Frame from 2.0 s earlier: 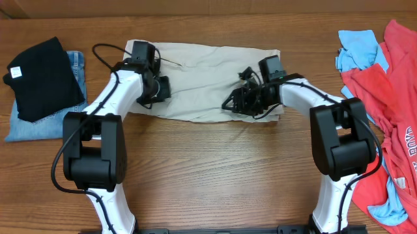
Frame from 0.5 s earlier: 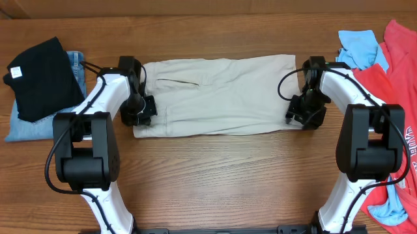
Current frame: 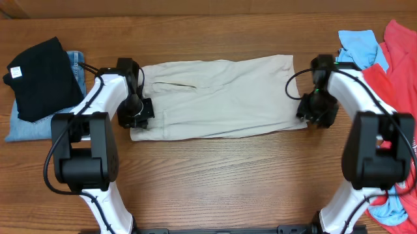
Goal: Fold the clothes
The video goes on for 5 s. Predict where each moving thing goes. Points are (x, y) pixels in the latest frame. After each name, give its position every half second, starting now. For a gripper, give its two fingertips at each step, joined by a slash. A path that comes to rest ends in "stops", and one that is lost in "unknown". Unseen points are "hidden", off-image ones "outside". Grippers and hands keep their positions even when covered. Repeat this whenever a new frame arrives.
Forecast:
beige shorts: (219, 99) (216, 100) (216, 100) (218, 101) (219, 101) (217, 101) (210, 101) (208, 101) (208, 101) (211, 99) (197, 99)
robot's left gripper: (145, 127)/(145, 127) (122, 83)/(136, 79) (160, 78)/(168, 76) (152, 82)/(159, 80) (153, 88)/(159, 87) (149, 89)/(154, 87) (118, 79)/(143, 71) (114, 120)/(141, 107) (124, 123)/(145, 112) (142, 112)/(144, 110) (131, 114)/(131, 113)
robot's right gripper: (304, 120)/(319, 126) (309, 73)/(329, 79) (264, 61)/(279, 62) (258, 76)/(274, 78) (269, 77)/(287, 80) (298, 82)/(318, 88) (312, 59)/(337, 67) (299, 82)/(323, 88) (299, 83)/(322, 89) (298, 83)/(323, 89) (295, 83)/(319, 88)

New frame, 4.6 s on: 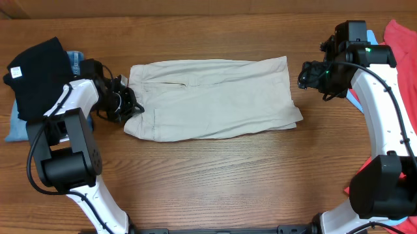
beige shorts: (212, 99) (193, 100) (175, 98) (168, 95) (169, 93) (174, 93) (188, 92) (187, 92) (180, 92) (177, 93) (186, 96)
robot's left gripper: (142, 111)/(142, 111) (124, 111)/(125, 111) (108, 97)/(109, 96) (109, 95)/(109, 95) (112, 86)/(113, 86) (128, 83)/(128, 82) (140, 88)/(140, 87) (137, 90)/(138, 89) (126, 87)/(127, 87) (136, 77)/(137, 76) (185, 85)/(185, 85)
robot's right gripper: (298, 83)/(323, 89) (287, 82)/(310, 87) (220, 95)/(225, 94) (177, 110)/(181, 109) (173, 122)/(176, 120) (170, 127)/(176, 124) (237, 89)/(246, 90) (251, 89)/(260, 90) (242, 107)/(251, 108) (215, 122)/(224, 122) (209, 127)/(219, 127)

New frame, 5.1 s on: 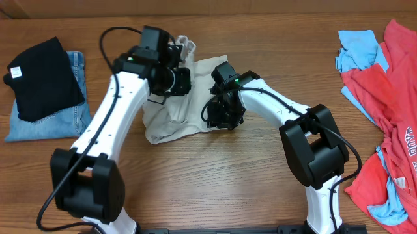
beige shorts: (189, 96) (194, 96) (199, 95) (204, 95) (204, 95) (204, 95) (203, 96) (215, 90) (227, 85) (242, 81) (264, 77)
robot's left gripper: (189, 87)/(189, 87) (194, 82)/(195, 82) (206, 83)/(208, 83) (212, 69)/(228, 69) (180, 74)/(195, 71) (161, 83)/(178, 80) (159, 85)/(175, 82) stops
robot's right gripper: (209, 127)/(219, 127) (209, 128)/(220, 128) (234, 117)/(246, 118) (251, 106)/(263, 108) (244, 105)/(257, 107) (233, 71)/(245, 71) (226, 88)/(237, 88) (220, 98)/(223, 98) (234, 75)/(235, 75) (276, 75)/(277, 75) (290, 95)/(292, 95)

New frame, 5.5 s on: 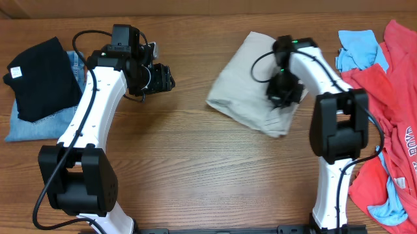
beige shorts: (257, 84) (227, 95) (197, 106) (191, 108) (192, 108) (193, 108) (194, 108) (195, 108) (197, 105) (190, 102) (131, 89)
robot's left gripper: (157, 87)/(174, 84) (156, 87)/(174, 84) (156, 88)/(174, 85) (166, 98)/(169, 98) (180, 140)/(183, 140) (177, 145)/(183, 144) (154, 122)/(166, 119) (145, 137)/(160, 127) (150, 128)/(166, 115) (155, 111)/(155, 111) (75, 68)/(75, 68)
robot's right gripper: (274, 108)/(277, 108) (203, 131)/(207, 131) (213, 124)/(221, 125) (219, 79)/(224, 79) (233, 95)/(237, 96) (240, 101)/(245, 101) (244, 102)/(249, 103) (244, 102)/(250, 102) (245, 102)/(251, 102) (248, 106)/(255, 106) (270, 77)/(278, 78)

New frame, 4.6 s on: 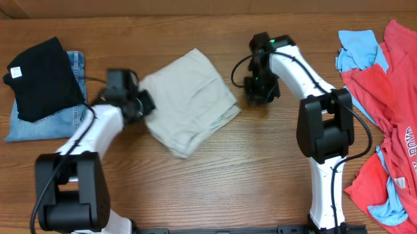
beige shorts: (187, 101) (117, 86) (47, 70) (49, 76) (51, 81) stops
robot's left gripper: (146, 104)/(146, 104) (55, 63)/(55, 63) (15, 56)/(16, 56) (6, 68)/(7, 68) outside/(8, 76) outside (13, 98)/(13, 98) (14, 100)/(15, 98) outside (116, 35)/(149, 34) (142, 68)/(176, 69)
robot's right gripper: (251, 102)/(258, 102) (271, 77)/(279, 78) (271, 80)/(280, 81) (272, 81)/(280, 82) (272, 81)/(280, 82) (272, 81)/(280, 82) (272, 85)/(281, 86) (273, 86)/(282, 88) (264, 81)/(286, 84) (257, 67)/(286, 71) (266, 64)/(297, 68)

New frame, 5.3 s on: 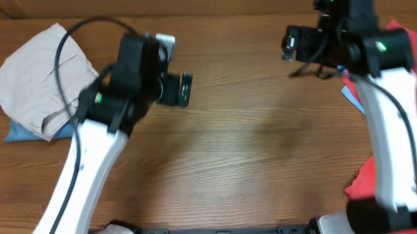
robot's left gripper: (150, 76)/(187, 84) (119, 128)/(159, 131) (117, 138)/(156, 139) (116, 138)/(156, 139) (116, 138)/(155, 139) (116, 138)/(155, 139) (116, 138)/(155, 139) (116, 138)/(155, 139) (115, 141)/(154, 142) (118, 142)/(154, 144) (116, 133)/(152, 138)
robot's right gripper: (284, 45)/(322, 49) (291, 104)/(327, 107) (292, 140)/(326, 145) (289, 133)/(323, 136) (290, 131)/(323, 128) (300, 131)/(335, 128) (295, 133)/(330, 128) stops

